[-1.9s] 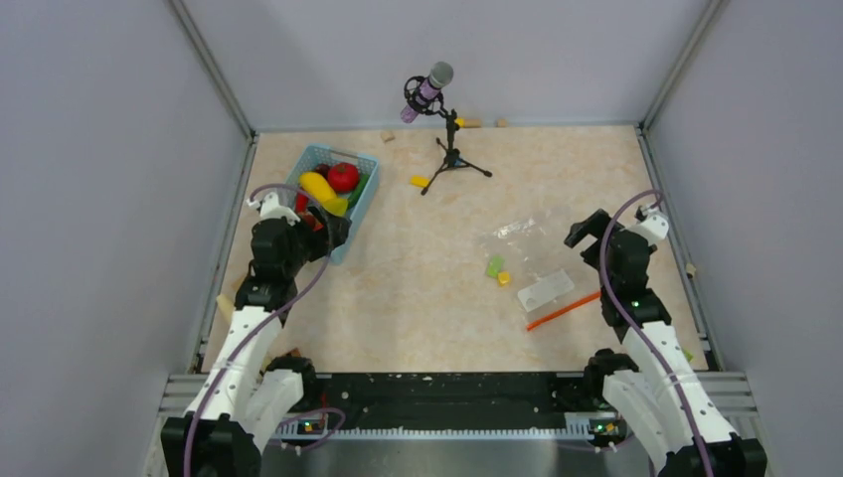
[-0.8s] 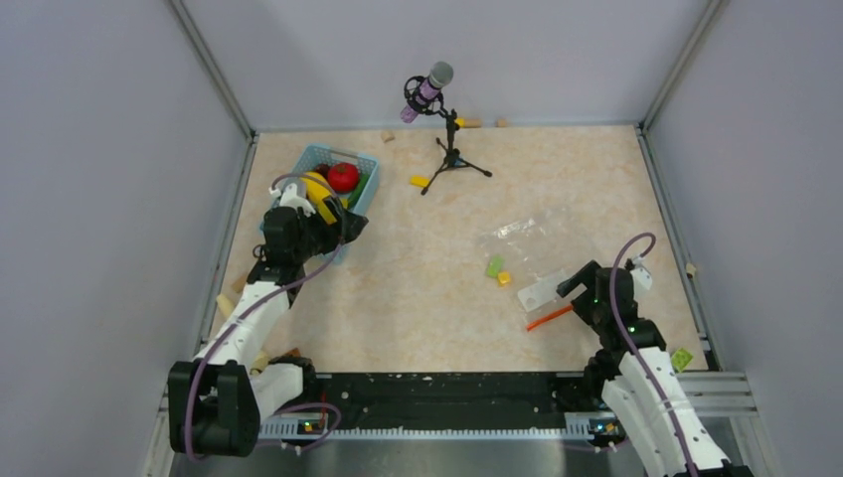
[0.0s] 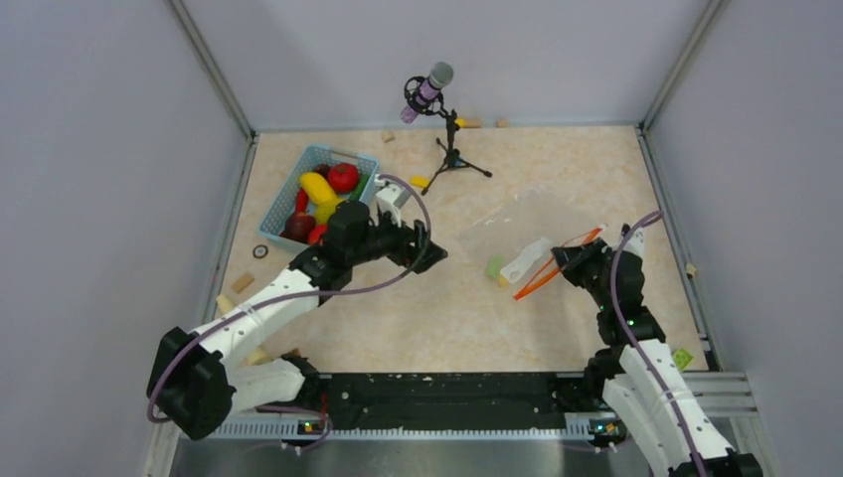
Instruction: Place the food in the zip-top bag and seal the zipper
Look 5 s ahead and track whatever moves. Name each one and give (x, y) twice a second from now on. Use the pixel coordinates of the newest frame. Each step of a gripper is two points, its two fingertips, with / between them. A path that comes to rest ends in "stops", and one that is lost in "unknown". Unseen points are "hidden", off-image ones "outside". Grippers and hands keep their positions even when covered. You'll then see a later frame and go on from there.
clear zip-top bag with orange zipper: (529, 238) (476, 222) (469, 216) (465, 214) (462, 215) (464, 211) (465, 211) (469, 201) (476, 206) (499, 225) (484, 244)
robot's left gripper: (421, 236)/(446, 251) (456, 234)/(482, 255) (465, 238)/(468, 240) (460, 232)/(460, 232) (455, 233)/(455, 233) (456, 231)/(456, 231) (458, 233)/(458, 233) (443, 223)/(443, 223) (434, 217)/(444, 215) (420, 222)/(455, 215) (412, 231)/(444, 225)
robot's right gripper: (554, 248)/(554, 248) (492, 223)/(492, 223) (475, 218)/(475, 218) (489, 215)/(517, 226) (505, 226)/(535, 237) (485, 232)/(513, 239) (477, 223)/(504, 229) (503, 207)/(503, 207) (507, 204)/(507, 204) (483, 213)/(483, 213) (460, 229)/(460, 229)

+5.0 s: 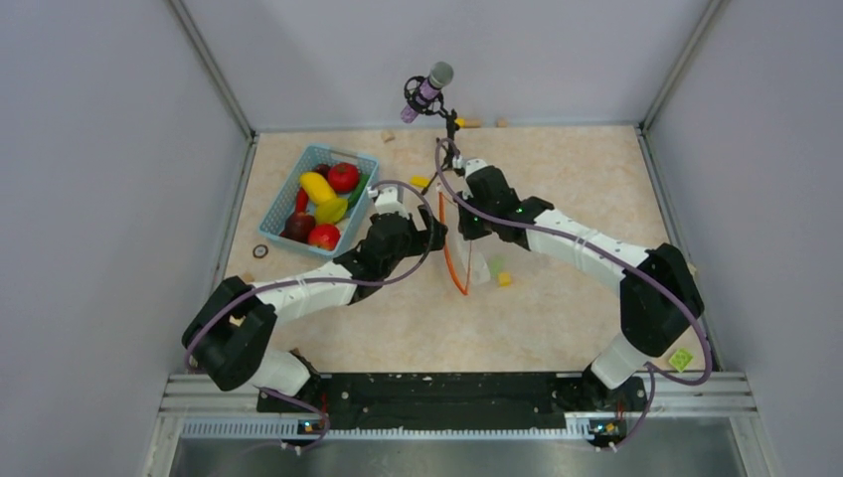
clear zip-top bag with orange zipper: (482, 245) (482, 249) (477, 239) (479, 235) (488, 224) (491, 210) stops
bright red apple: (323, 237) (323, 237) (323, 237) (323, 237) hidden hidden (325, 237) (327, 237) (328, 237) (330, 236) (353, 226)
robot's left gripper: (413, 231)/(445, 227) (412, 235)/(444, 232) (392, 226)/(426, 219) (407, 225)/(441, 222) (394, 220)/(428, 219) (322, 226)/(355, 206) (305, 233)/(333, 210) (307, 236)/(336, 218) (310, 234)/(334, 220) (312, 235)/(336, 221) (319, 217)/(343, 201)
robot's right gripper: (460, 228)/(460, 228) (456, 232)/(456, 232) (492, 202)/(492, 202) (489, 209)/(489, 209) (484, 193)/(484, 193) (488, 186)/(488, 186) stops

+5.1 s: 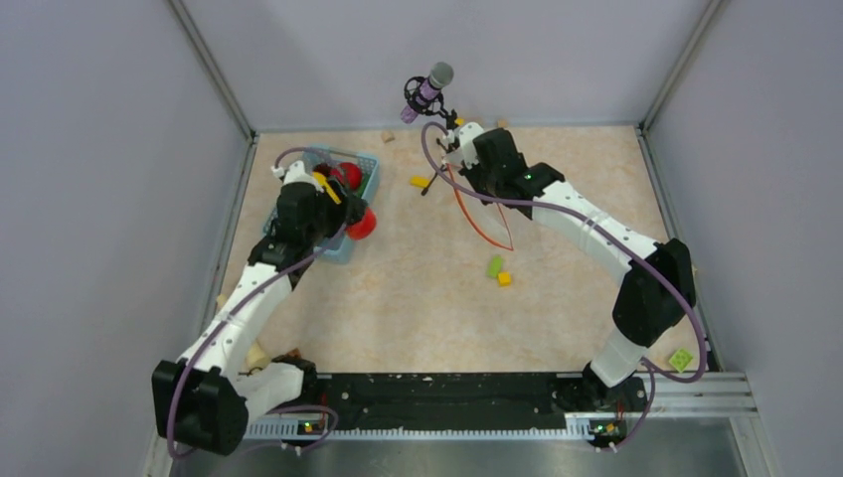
clear zip-top bag with orange zipper: (490, 208) (470, 207) (455, 203) (449, 201) (451, 201) (457, 200) (462, 198) stops
bright red apple: (360, 223) (433, 233) (462, 229) (446, 216) (444, 216) (454, 223) (465, 230) (470, 233) stops
robot's left gripper: (342, 214)/(365, 201) (446, 217)/(463, 230) (455, 211)/(476, 224) (424, 202)/(451, 202) (415, 193)/(447, 188) (429, 203)/(465, 208) (382, 199)/(422, 195) (305, 218)/(339, 200) (294, 222)/(332, 219) (287, 234)/(323, 232) (293, 238)/(323, 235)
robot's right gripper: (482, 185)/(482, 185) (468, 188)/(468, 188) (454, 193)/(454, 193) (449, 197)/(449, 197) (448, 199)/(448, 199) (456, 191)/(456, 191) (469, 184)/(469, 184) stops

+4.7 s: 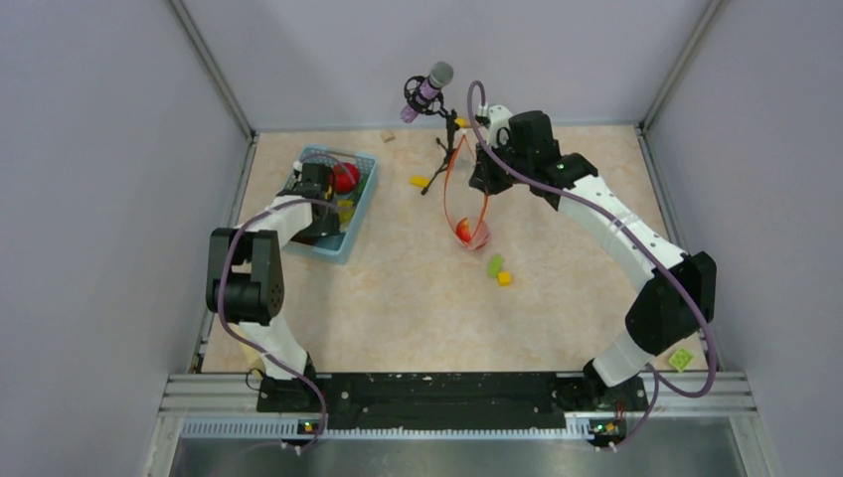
dark red apple: (307, 233) (308, 233) (309, 227) (310, 221) hidden (477, 209) (462, 205) (462, 218) (461, 229) stops
robot's left gripper: (288, 236)/(323, 233) (296, 239)/(327, 235) (299, 236)/(331, 232) (300, 214)/(333, 206) (412, 205)/(433, 220) (474, 205)/(500, 227) (437, 197)/(471, 208) (431, 197)/(470, 208) (433, 199)/(471, 212) (393, 188)/(435, 193) (311, 199)/(342, 178)

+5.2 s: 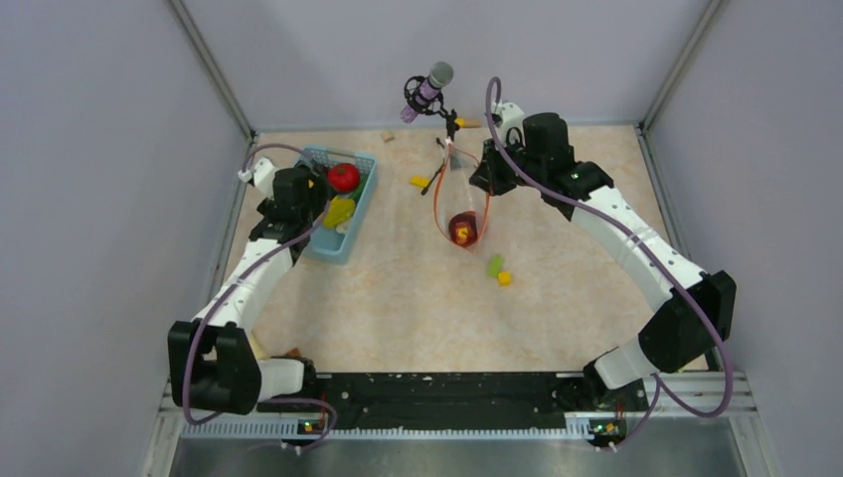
clear zip-top bag with orange zipper: (461, 199) (464, 198) (466, 196) (468, 197) (468, 199) (464, 206) (458, 213) (456, 222) (452, 231) stops
bright red apple: (465, 224) (466, 223) (468, 223) (469, 221) (468, 222) (464, 224) (461, 228) (458, 237) (453, 244) (454, 252) (454, 253)
dark red apple: (462, 231) (464, 229) (465, 228) (468, 228) (469, 230) (467, 234) (464, 239) (460, 246) (453, 255) (452, 262) (448, 260)
yellow-green starfruit: (339, 212) (340, 212) (341, 212) (342, 208) (343, 202) (368, 194) (446, 212) (459, 205) (449, 204) hidden (443, 233)
robot's left gripper: (301, 211)/(326, 184) (319, 228)/(333, 197) (327, 227)/(336, 198) (329, 211)/(333, 199) (319, 207)/(324, 193) (347, 182)/(359, 173) (438, 190)/(453, 197) (442, 184)/(461, 191) (438, 184)/(456, 191) (428, 196)/(459, 209) (416, 200)/(458, 215)
robot's right gripper: (471, 180)/(471, 180) (473, 179)/(473, 179) (475, 178)/(475, 178) (475, 179)/(475, 179) (474, 180)/(474, 180) (467, 187)/(467, 187) (459, 191)/(459, 191) (456, 195)/(456, 195) (450, 208)/(450, 208) stops

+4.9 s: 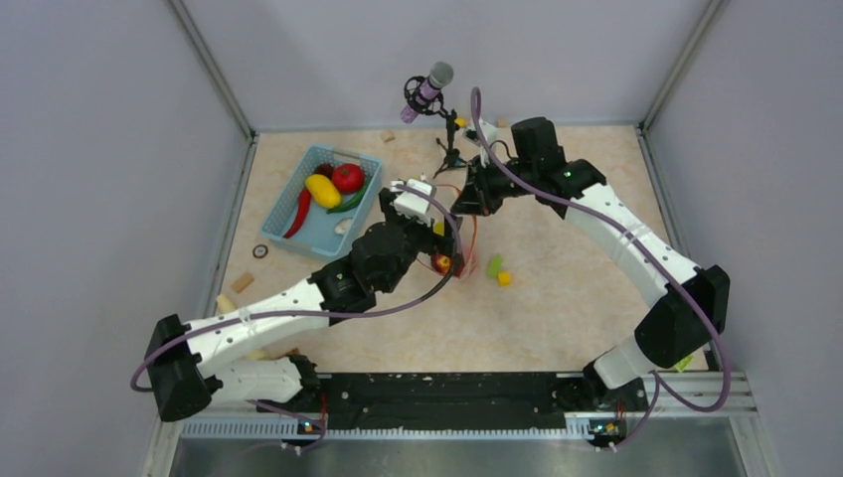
yellow mango: (323, 191) (323, 191) (323, 191) (324, 192) (324, 192) (320, 196) (325, 196) (332, 183) (381, 146) (442, 181) (444, 195)
robot's left gripper: (420, 200)/(461, 217) (362, 189)/(403, 183) (312, 195)/(343, 173) (309, 192)/(333, 168) (307, 204)/(326, 181) (304, 203)/(322, 184) (314, 200)/(330, 186) (320, 181)/(337, 167) (369, 143)/(387, 141) (441, 183)/(457, 186) (432, 190)/(454, 190)

